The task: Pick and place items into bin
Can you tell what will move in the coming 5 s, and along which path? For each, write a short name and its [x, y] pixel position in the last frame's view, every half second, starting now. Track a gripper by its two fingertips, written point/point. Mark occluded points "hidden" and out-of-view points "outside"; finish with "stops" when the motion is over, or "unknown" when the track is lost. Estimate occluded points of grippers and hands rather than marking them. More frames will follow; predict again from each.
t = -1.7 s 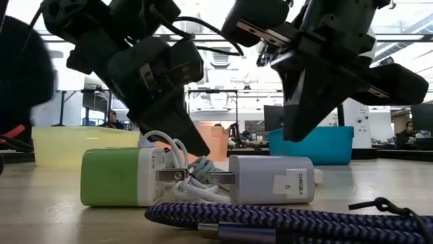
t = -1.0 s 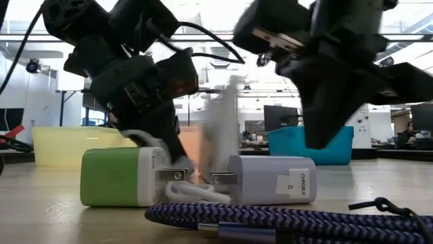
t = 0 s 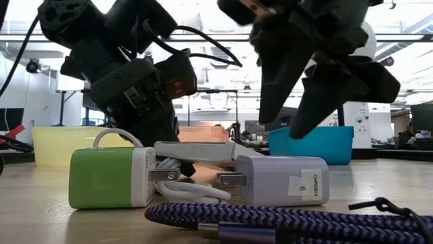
flat white box: [208, 154] [207, 158] [212, 151] [221, 136] [227, 131] [232, 133] [234, 134] [227, 133] [224, 132] [223, 132] [218, 132]
robot's left gripper: [190, 170]/[190, 170] [191, 170]/[191, 169] [196, 167]/[196, 167] [219, 142]/[219, 141] [229, 129]/[230, 129] [218, 142]/[218, 142] [216, 144]/[216, 144] stops
robot's right gripper: [267, 127]/[292, 140] [322, 133]/[318, 135] [310, 175]/[302, 163] [282, 185]/[278, 174] [255, 169]/[255, 161] [252, 141]/[256, 137] [266, 124]/[273, 137] [260, 119]/[275, 137] [248, 102]/[265, 126] [237, 84]/[263, 121] [213, 69]/[249, 116]

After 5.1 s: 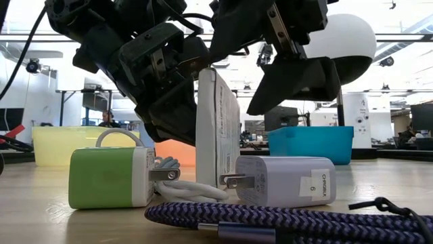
flat white box: [217, 131] [217, 131] [217, 131] [238, 132] [258, 133] [293, 88] [309, 72] [306, 94] [303, 114] [301, 130] hidden
lavender wall charger: [283, 182] [283, 182] [283, 182] [294, 183] [305, 184] [311, 185] stops
robot's left gripper: [214, 146]/[214, 146] [214, 146]/[214, 146] [214, 145]/[214, 145] [214, 140]/[214, 139] [200, 119]/[200, 119] [172, 85]/[172, 85] [148, 89]/[148, 89] [156, 55]/[156, 55] [156, 59]/[156, 59] stops
robot's right gripper: [212, 68]/[248, 116] [201, 61]/[248, 104] [213, 90]/[252, 113] [212, 118]/[250, 138] [238, 135]/[254, 143] [271, 75]/[276, 77] [310, 60]/[313, 60] [293, 109]/[296, 109] [283, 128]/[286, 129] [291, 120]/[298, 121] [320, 118]/[329, 118]

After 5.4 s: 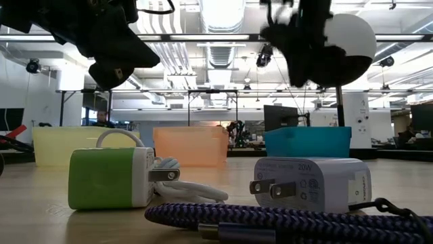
lavender wall charger: [312, 185] [312, 185] [312, 185] [287, 158] [227, 119] [196, 141] [197, 157] stops
green and white wall charger: [115, 178] [115, 178] [115, 178] [115, 178] [115, 178] [115, 178] [115, 178] [115, 178] [120, 178] [123, 137] [159, 145]
bundled white cable: [164, 176] [164, 176] [164, 176] [164, 176] [164, 176] [164, 176] [164, 176] [164, 176] [176, 176] [189, 175] [201, 173]
robot's left gripper: [156, 61]/[156, 60] [156, 61]/[156, 61] [143, 55]/[143, 55] [125, 48]/[125, 47] [109, 68]/[109, 68] [108, 61]/[108, 61] [105, 71]/[105, 71] [81, 78]/[81, 78] [47, 85]/[47, 84] [58, 84]/[57, 84] [60, 84]/[60, 84]
robot's right gripper: [294, 90]/[298, 91] [386, 66]/[351, 80] [346, 177]/[274, 159] [348, 210]/[292, 197] [203, 89]/[212, 94] [197, 119]/[208, 121] [198, 89]/[199, 98] [82, 93]/[122, 116] [82, 208]/[129, 191] [127, 122]/[142, 130] [142, 70]/[153, 76]

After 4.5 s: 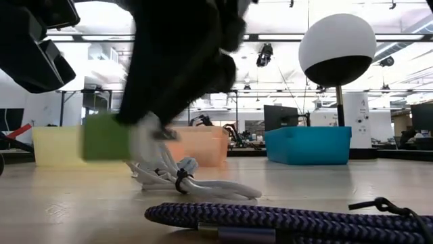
green and white wall charger: [123, 137] [159, 145] [194, 153] [208, 156] stops
bundled white cable: [189, 175] [201, 173] [213, 172] [218, 171] [219, 171] [210, 159] [152, 97] [122, 56] [107, 34] [100, 33] [95, 48]
robot's left gripper: [58, 84]/[57, 84] [60, 84]/[60, 84] [70, 84]/[70, 84] [71, 85]/[70, 85] [70, 85]/[70, 84] [66, 85]/[66, 85] [89, 40]/[89, 40] [84, 45]/[84, 44] [101, 39]/[103, 24] [105, 36]/[105, 32] [77, 86]/[77, 86]
robot's right gripper: [127, 122]/[142, 130] [142, 70]/[153, 76] [192, 107]/[204, 107] [200, 80]/[212, 86] [199, 143]/[243, 146] [233, 198]/[266, 190] [149, 115]/[151, 116] [120, 71]/[120, 72] [105, 35]/[105, 36] [95, 17]/[98, 21] [98, 6]/[109, 21]

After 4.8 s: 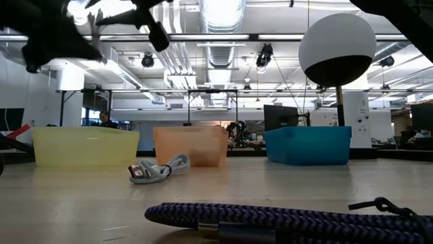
bundled white cable: [97, 39] [92, 62] [87, 84] [85, 98] hidden hidden hidden hidden hidden hidden hidden
robot's left gripper: [100, 54]/[100, 53] [70, 84]/[71, 83] [70, 97]/[71, 95] [64, 109]/[72, 104] [102, 59]/[100, 47] [96, 87]/[97, 88] [100, 129]/[100, 132] [106, 123]/[107, 123] [72, 34]/[66, 25] [66, 52]/[59, 45] [60, 43]/[51, 35]
robot's right gripper: [89, 12]/[97, 23] outside/[111, 15] outside/[105, 7] outside/[104, 6] [173, 34]/[186, 54] [170, 42]/[186, 59] [167, 43]/[185, 60] [170, 48]/[187, 62] [253, 68]/[244, 91] outside/[397, 163] outside

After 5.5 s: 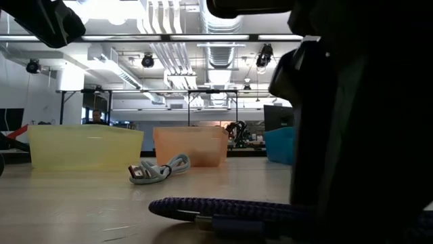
purple braided cable: [302, 220] [228, 174] [158, 7] [138, 3] [130, 4] [120, 44] [98, 105] [83, 141] [78, 160] stops
robot's left gripper: [60, 44]/[51, 36] [63, 45]/[54, 37] [100, 36]/[101, 28] [111, 10]/outside [145, 8]/outside [137, 41]/[137, 40] [106, 94]/[106, 94] [88, 110]/[94, 106] [89, 84]/[95, 77] [44, 48]/[34, 34] [45, 9]/outside
robot's right gripper: outside [234, 225]/[234, 224] [161, 14]/[162, 14] outside [129, 2]/[129, 3] [144, 36]/[148, 39] [157, 40]/[173, 54] [157, 38]/[174, 53] [204, 63]/[218, 79] [210, 110]/[197, 108] [175, 163]/[160, 152]

